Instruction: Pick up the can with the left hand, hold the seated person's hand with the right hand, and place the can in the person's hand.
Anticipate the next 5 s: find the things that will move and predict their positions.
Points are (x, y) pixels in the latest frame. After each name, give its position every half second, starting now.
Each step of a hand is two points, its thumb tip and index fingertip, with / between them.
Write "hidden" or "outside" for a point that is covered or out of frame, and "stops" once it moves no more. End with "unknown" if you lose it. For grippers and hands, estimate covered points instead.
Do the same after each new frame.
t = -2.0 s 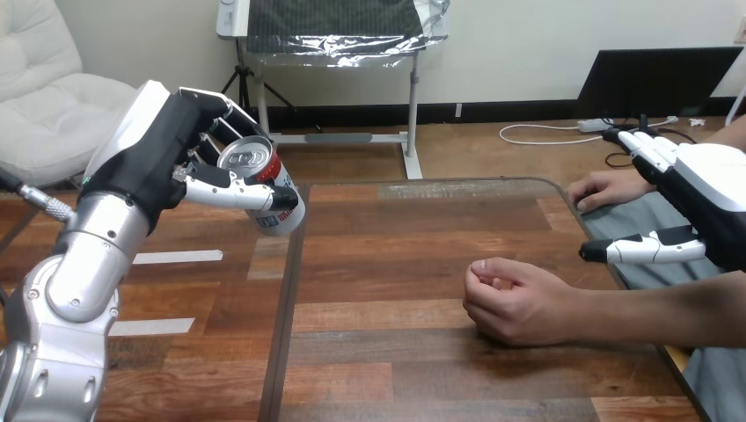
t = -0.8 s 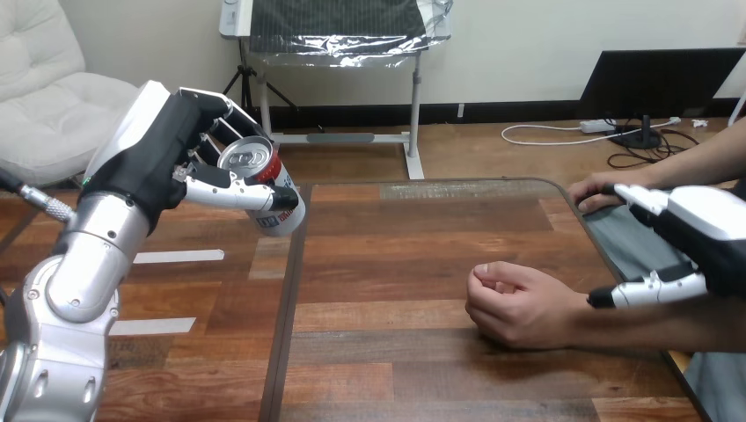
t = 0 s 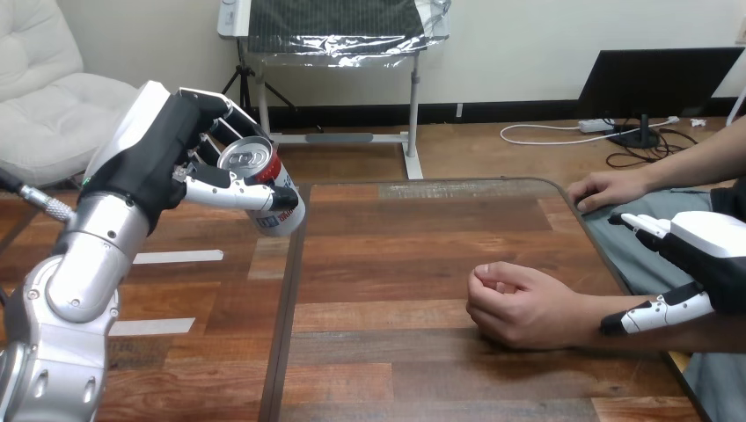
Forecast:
right robot hand: (601, 326)/(610, 219) (604, 338)/(605, 228) (606, 351)/(600, 238) (608, 363)/(594, 247) (608, 367)/(591, 253) (612, 374)/(589, 262) (612, 378)/(590, 275) (612, 377)/(596, 288) (609, 373)/(594, 289) (602, 370)/(591, 288) (592, 368)/(587, 286)
human hand on the left: (476, 270)/(497, 287) (476, 271)/(497, 288) (477, 272)/(498, 288) (478, 273)/(499, 289) (477, 273)/(498, 290) (476, 274)/(497, 290) (475, 274)/(496, 291) (472, 275)/(494, 291) (467, 277)/(490, 292) (463, 278)/(487, 293) (460, 278)/(484, 293)

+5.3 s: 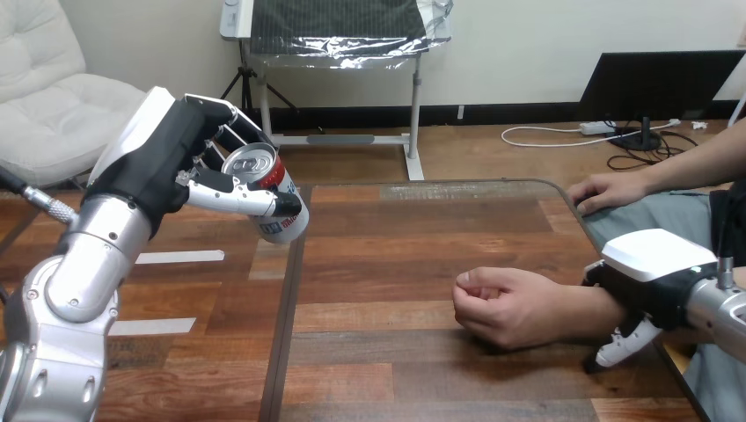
red and white Bavaria can: (266, 194) (266, 194) (266, 194) (267, 193) (268, 193) (270, 192) (268, 191) (268, 192) (272, 202) (284, 212) (315, 220)
left robot hand: (300, 206)/(275, 149) (300, 206)/(275, 149) (300, 206)/(275, 149) (301, 206)/(275, 149) (302, 205)/(276, 149) (304, 205)/(279, 148) (302, 205)/(277, 148) (302, 205)/(277, 149) (304, 213)/(279, 158) (314, 222)/(290, 169) (342, 228)/(319, 181)
right robot hand: (586, 366)/(584, 284) (573, 364)/(572, 283) (557, 363)/(560, 280) (542, 362)/(546, 278) (539, 358)/(534, 278) (540, 357)/(528, 277) (542, 358)/(533, 277) (544, 360)/(532, 275) (539, 350)/(531, 259) (529, 337)/(525, 241) (518, 326)/(513, 228)
human hand on the left: (458, 279)/(483, 294) (454, 277)/(479, 293) (453, 278)/(478, 293) (452, 279)/(478, 295) (451, 283)/(478, 299) (453, 287)/(480, 302) (456, 286)/(481, 302) (459, 272)/(437, 288) (464, 247)/(420, 282) (463, 222)/(402, 274) (450, 202)/(380, 279)

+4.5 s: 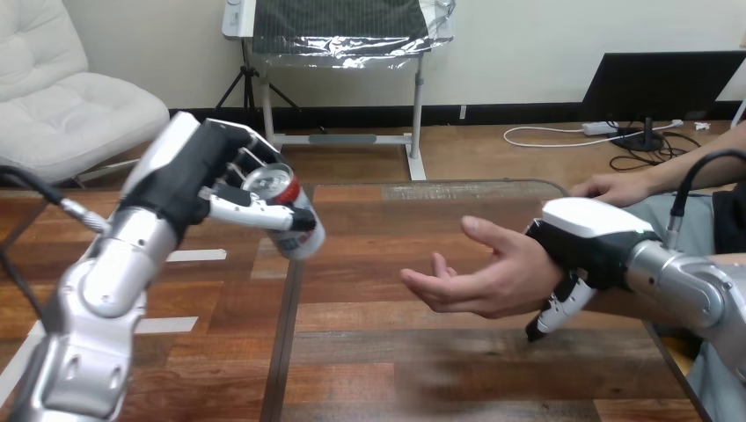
red and white Bavaria can: (284, 212) (315, 220) (347, 232) (372, 234) (389, 225) (399, 213) (404, 208) (411, 204) (418, 200) (426, 200) (433, 206)
left robot hand: (314, 222)/(290, 169) (342, 228)/(319, 181) (372, 239)/(353, 195) (398, 241)/(377, 194) (418, 232)/(394, 183) (429, 220)/(405, 171) (436, 216)/(414, 165) (442, 212)/(423, 161) (448, 206)/(431, 157) (459, 188)/(436, 138) (464, 165)/(434, 122)
right robot hand: (529, 337)/(525, 241) (518, 326)/(513, 228) (500, 318)/(494, 222) (486, 316)/(480, 219) (481, 317)/(474, 219) (480, 317)/(474, 219) (480, 317)/(475, 219) (478, 317)/(478, 218) (474, 316)/(479, 215) (465, 311)/(479, 211) (458, 301)/(479, 211)
human hand on the left: (463, 222)/(402, 274) (450, 202)/(380, 279) (435, 177)/(356, 274) (417, 175)/(348, 263) (410, 174)/(359, 241) (418, 168)/(373, 229) (425, 162)/(377, 223) (432, 159)/(382, 219) (439, 157)/(388, 216) (448, 156)/(394, 210) (456, 163)/(400, 212)

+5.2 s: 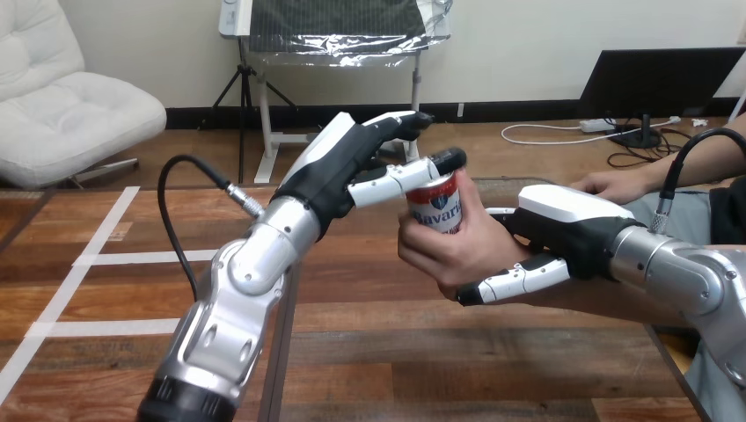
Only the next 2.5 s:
left robot hand: (464, 157)/(431, 119) (452, 143)/(429, 120) (427, 141)/(409, 117) (401, 138)/(389, 115) (371, 124)/(370, 103) (340, 99)/(354, 83)
right robot hand: (457, 296)/(479, 212) (455, 284)/(480, 212) (463, 261)/(481, 194) (472, 238)/(482, 175) (482, 217)/(485, 157) (492, 203)/(490, 142)

